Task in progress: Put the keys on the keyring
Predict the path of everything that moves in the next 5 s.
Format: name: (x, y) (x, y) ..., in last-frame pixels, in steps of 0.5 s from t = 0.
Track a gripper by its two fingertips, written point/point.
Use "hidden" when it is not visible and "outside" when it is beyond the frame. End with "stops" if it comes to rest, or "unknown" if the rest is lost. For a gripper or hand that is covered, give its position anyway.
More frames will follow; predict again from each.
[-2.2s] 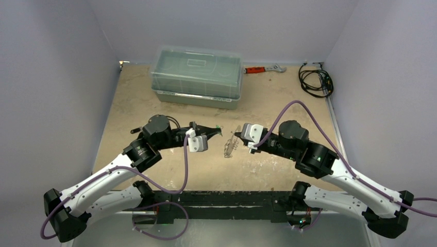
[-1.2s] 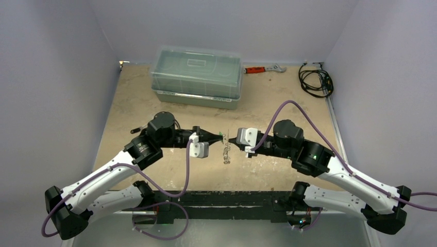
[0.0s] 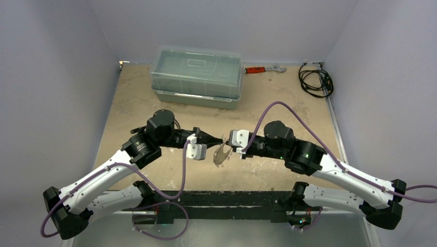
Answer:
robot's left gripper: (223, 141)/(223, 142) (224, 142)/(224, 143) (224, 144)/(224, 145) (224, 144)/(224, 145) (223, 143)/(223, 144) (223, 131)/(221, 146) (225, 131)/(224, 143) (227, 133)/(227, 141) (228, 139)/(228, 140) (225, 138)/(225, 139) (224, 138)/(224, 139)
robot's right gripper: (226, 142)/(226, 142) (226, 142)/(226, 142) (227, 144)/(227, 144) (227, 144)/(227, 144) (227, 143)/(227, 143) (227, 143)/(227, 143) (229, 141)/(229, 141) (229, 140)/(229, 140) (228, 140)/(228, 140) (228, 142)/(230, 132) (224, 141)/(225, 133)

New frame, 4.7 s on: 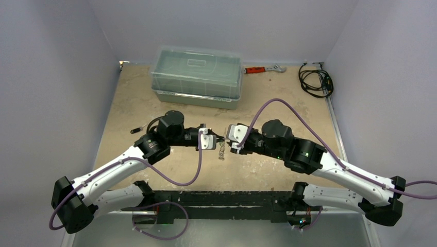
metal plate with keyrings: (223, 144) (223, 145) (225, 146) (228, 143) (227, 136) (225, 143) (224, 154) (222, 164) (220, 162) (219, 155) (220, 152)
green-headed key: (223, 139) (220, 139) (218, 139) (223, 134) (228, 126) (225, 133) (221, 143) (217, 152) (216, 153) (216, 152) (218, 149)
robot's left gripper: (224, 138)/(224, 139) (223, 138)/(223, 139) (222, 138)/(222, 139) (211, 120)/(218, 143) (190, 83)/(207, 79) (192, 87)/(204, 72) (184, 85)/(192, 69) (172, 105)/(190, 102) (193, 111)/(208, 128) (210, 129)/(214, 148) (213, 132)/(215, 151)
robot's right gripper: (227, 141)/(229, 131) (223, 139)/(224, 134) (221, 137)/(221, 137) (225, 134)/(225, 134) (229, 126)/(230, 126) (230, 128)/(230, 128) (221, 147)/(221, 147) (222, 150)/(222, 150) (220, 150)/(220, 150) (220, 148)/(220, 148) (221, 146)/(221, 146)

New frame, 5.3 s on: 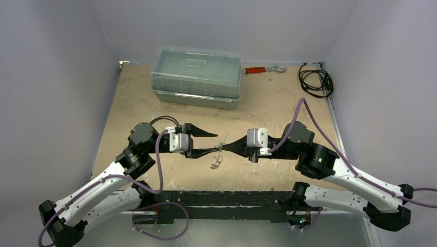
green-headed key: (219, 147) (218, 147) (217, 146) (218, 144) (221, 142) (220, 139) (219, 139) (217, 140) hidden hidden (213, 134)
robot's left gripper: (218, 136)/(219, 148) (220, 140)/(220, 147) (220, 143)/(220, 146) (222, 143)/(222, 145) (223, 138)/(223, 139) (221, 138)/(222, 139) (220, 139)/(220, 140) (219, 139)/(219, 140) (217, 143)/(217, 145) (219, 135)/(218, 157) (213, 131)/(215, 151)
robot's right gripper: (221, 147)/(221, 147) (220, 146)/(220, 146) (220, 144)/(220, 144) (221, 144)/(221, 144) (223, 142)/(223, 140) (221, 141)/(222, 135) (220, 140)/(222, 132) (219, 138)/(219, 135) (217, 142)/(217, 142) (215, 141)/(215, 141) (215, 136)/(215, 136)

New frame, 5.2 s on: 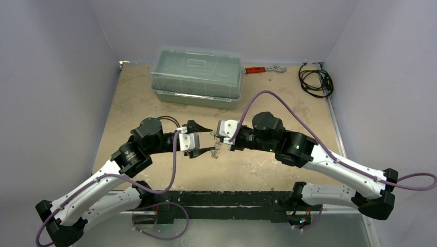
robot's left gripper: (213, 131)/(215, 146) (213, 130)/(214, 138) (216, 132)/(216, 139) (217, 136)/(217, 137) (216, 134)/(216, 136) (212, 122)/(215, 144) (212, 123)/(215, 143) (217, 133)/(217, 146) (217, 137)/(217, 144) (218, 133)/(218, 139) (209, 124)/(210, 144)

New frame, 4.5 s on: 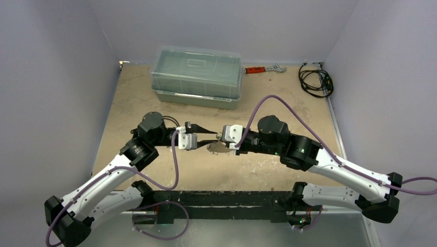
metal plate with keyrings: (220, 143) (216, 147) (213, 152) (211, 153) (211, 152) (217, 147) (220, 144) (219, 143) (220, 149) (219, 145) (219, 145)
green-headed key: (218, 136) (215, 140) (212, 144) (211, 144) (212, 142) (215, 141) (217, 139) (216, 136) hidden hidden (213, 135)
robot's left gripper: (218, 133)/(218, 139) (208, 123)/(210, 143) (211, 127)/(211, 142) (212, 135)/(210, 149) (216, 137)/(215, 146) (218, 140)/(217, 143) (218, 137)/(218, 138) (218, 135)/(218, 136) (217, 135)/(217, 137) (216, 134)/(216, 138) (216, 132)/(216, 137)
robot's right gripper: (220, 139)/(220, 139) (218, 141)/(218, 141) (216, 146)/(216, 146) (215, 145)/(215, 145) (215, 143)/(215, 143) (215, 142)/(215, 142) (216, 140)/(216, 139) (218, 138)/(220, 129) (216, 134)/(217, 130) (215, 135)/(215, 135) (216, 135)/(216, 135)

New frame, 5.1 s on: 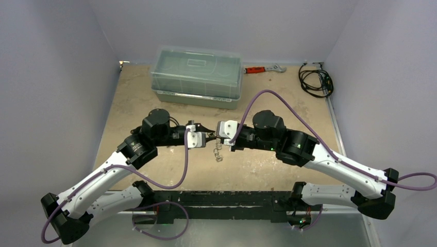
robot's left gripper: (216, 132)/(216, 137) (217, 131)/(217, 133) (220, 127)/(221, 129) (218, 126)/(219, 133) (218, 130)/(218, 132) (217, 130)/(218, 134) (217, 131)/(217, 134) (215, 133)/(215, 135) (215, 135)/(215, 136) stops
robot's right gripper: (216, 135)/(216, 135) (219, 134)/(219, 134) (217, 130)/(217, 130) (215, 130)/(215, 130) (212, 132)/(212, 132) (212, 132)/(212, 132) (211, 131)/(211, 131) (210, 133)/(210, 133) (211, 134)/(213, 126) (211, 135)/(213, 126) (211, 136)/(211, 132)

